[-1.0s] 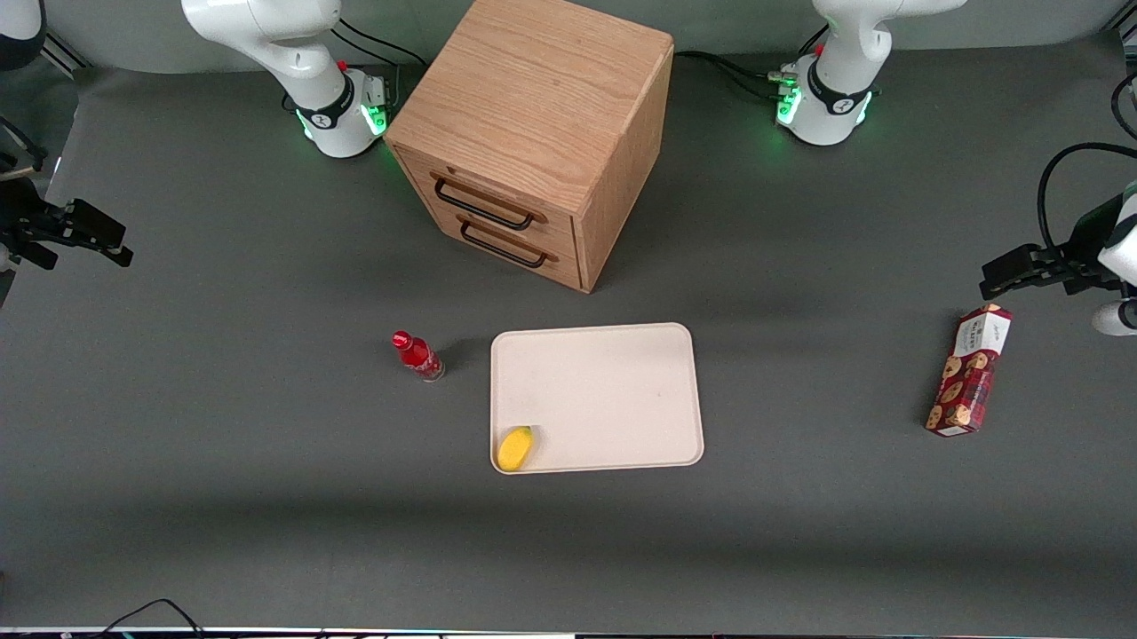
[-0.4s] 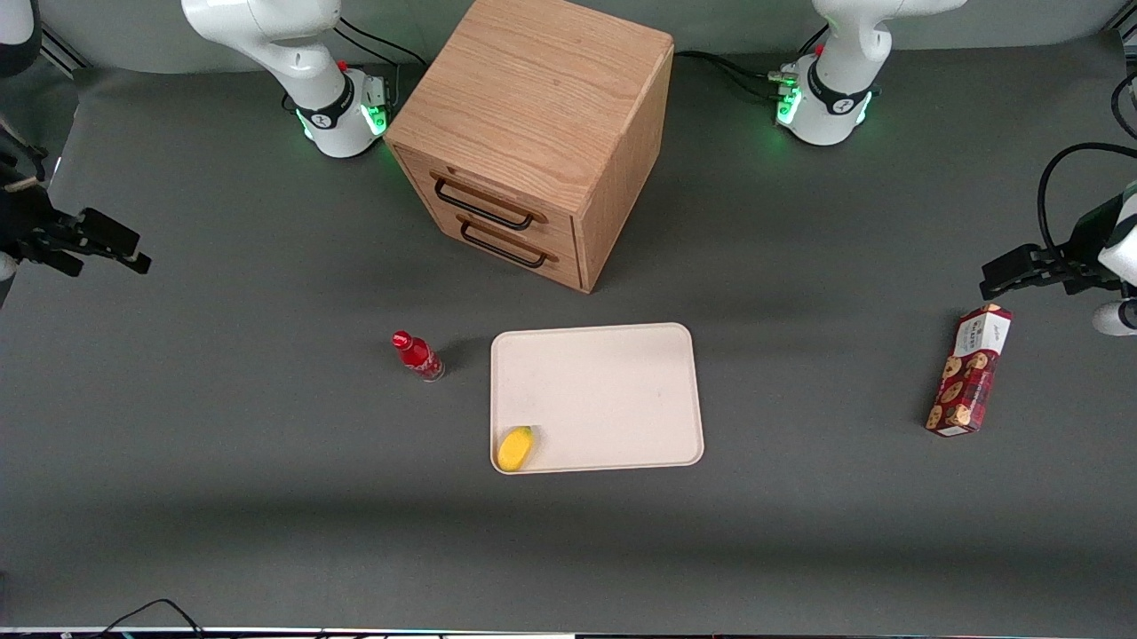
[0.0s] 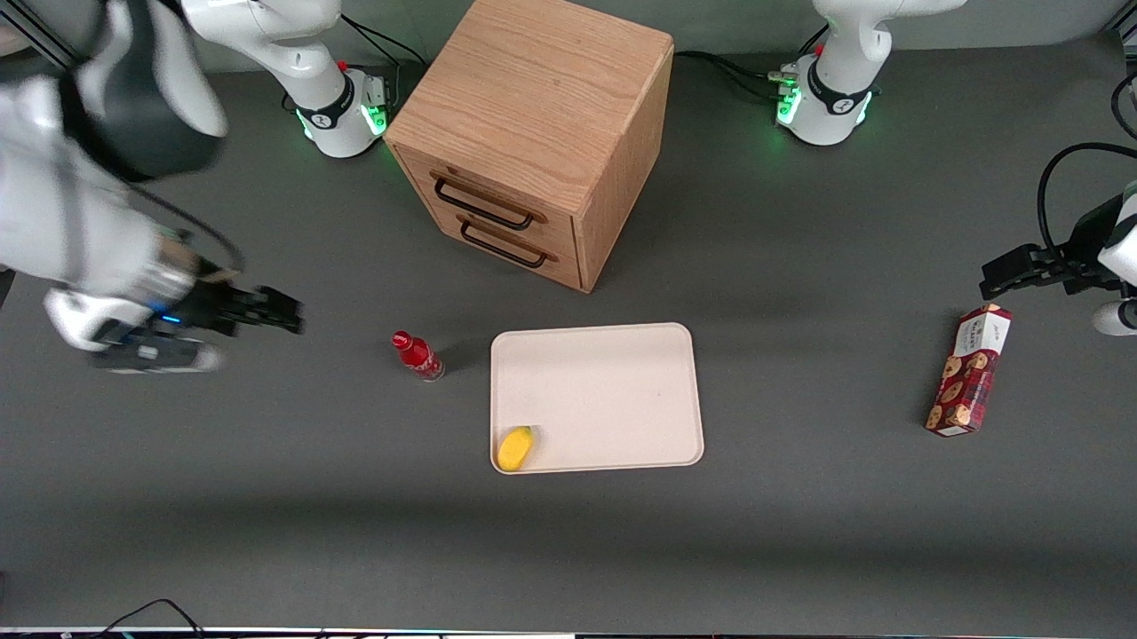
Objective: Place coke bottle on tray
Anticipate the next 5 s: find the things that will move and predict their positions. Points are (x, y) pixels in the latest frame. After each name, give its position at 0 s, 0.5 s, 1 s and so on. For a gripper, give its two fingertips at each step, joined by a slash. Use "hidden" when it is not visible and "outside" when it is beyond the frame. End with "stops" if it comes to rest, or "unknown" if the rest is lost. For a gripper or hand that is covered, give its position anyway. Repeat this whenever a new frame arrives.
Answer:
red coke bottle: (419, 357) (419, 357) (419, 357) (419, 357) (419, 357) (422, 340) (425, 321) (440, 318) (474, 337) (507, 355) (522, 364)
left gripper: (300, 328)/(297, 304) (444, 350)/(447, 332) (446, 347)/(452, 329) (441, 339)/(446, 325) (430, 337)/(434, 325) (429, 314)/(434, 296) (429, 290)/(435, 266) (444, 287)/(451, 262) (484, 316)/(489, 296) (524, 345)/(528, 329) (517, 349)/(522, 332)

